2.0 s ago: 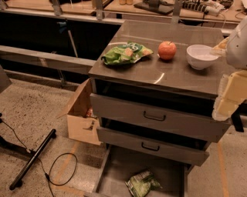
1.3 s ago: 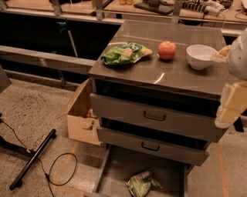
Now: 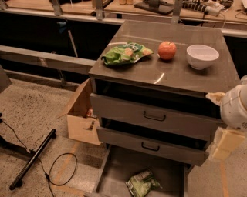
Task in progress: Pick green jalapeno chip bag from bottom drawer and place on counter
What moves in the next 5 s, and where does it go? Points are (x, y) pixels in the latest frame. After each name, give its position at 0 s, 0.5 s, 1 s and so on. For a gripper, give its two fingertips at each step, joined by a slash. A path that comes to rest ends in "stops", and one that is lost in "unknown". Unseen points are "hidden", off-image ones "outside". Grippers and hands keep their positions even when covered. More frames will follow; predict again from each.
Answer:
robot gripper: (207, 96)/(213, 159) (197, 116)/(203, 178) (183, 133)/(191, 194) (182, 134)/(191, 194) (177, 138)/(188, 194) (168, 143)/(183, 195) (159, 149)/(179, 195) (157, 149)/(177, 195) (152, 148)/(172, 193) (147, 149)/(167, 190) (142, 154)/(164, 191)

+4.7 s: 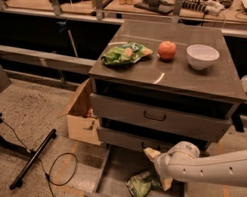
robot gripper: (145, 150)/(166, 190) (140, 155)/(163, 192) (139, 158)/(163, 192) (140, 159)/(163, 192) (140, 160)/(163, 192) (141, 165)/(162, 195) (140, 168)/(159, 195) (139, 169)/(157, 195) (137, 171)/(153, 195) (137, 174)/(150, 194) (140, 176)/(147, 188)

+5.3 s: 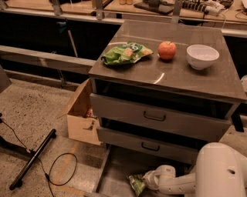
green jalapeno chip bag: (141, 183) (146, 184) (151, 185) (156, 183) (157, 182) (159, 181) (160, 180) (162, 178) (160, 172) (155, 164) (154, 158)
robot gripper: (142, 178)/(145, 184) (147, 179)/(150, 185) (153, 181)/(156, 187) (158, 179)/(161, 186) (159, 177)/(163, 185) (161, 177)/(164, 185) (162, 176)/(166, 184) (165, 174)/(169, 183) (163, 168)/(168, 177) (159, 159)/(165, 169) (157, 153)/(164, 162)

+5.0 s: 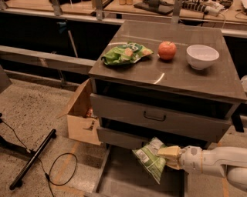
green jalapeno chip bag: (154, 158) (153, 152) (153, 146) (153, 136) (154, 117) (155, 99) (159, 76) (159, 63) (158, 58) (159, 60) (160, 61)
red apple: (167, 50) (167, 50) (167, 50) (167, 50) (167, 50) (167, 50) (167, 50) (167, 50) hidden hidden (169, 45)
robot gripper: (157, 153)/(164, 162) (157, 147)/(164, 156) (157, 141)/(164, 150) (158, 131)/(165, 141) (160, 112)/(167, 122) (163, 94)/(170, 104) (167, 70)/(173, 81) (166, 57)/(173, 68) (164, 52)/(169, 63) (162, 49)/(169, 65) (159, 46)/(169, 67)

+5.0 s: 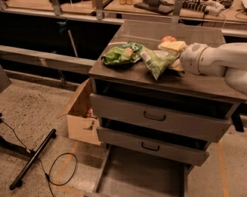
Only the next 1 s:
green jalapeno chip bag: (160, 61) (161, 59) (163, 57)
robot gripper: (159, 46)/(169, 67) (164, 41)/(174, 70) (169, 36)/(179, 72)

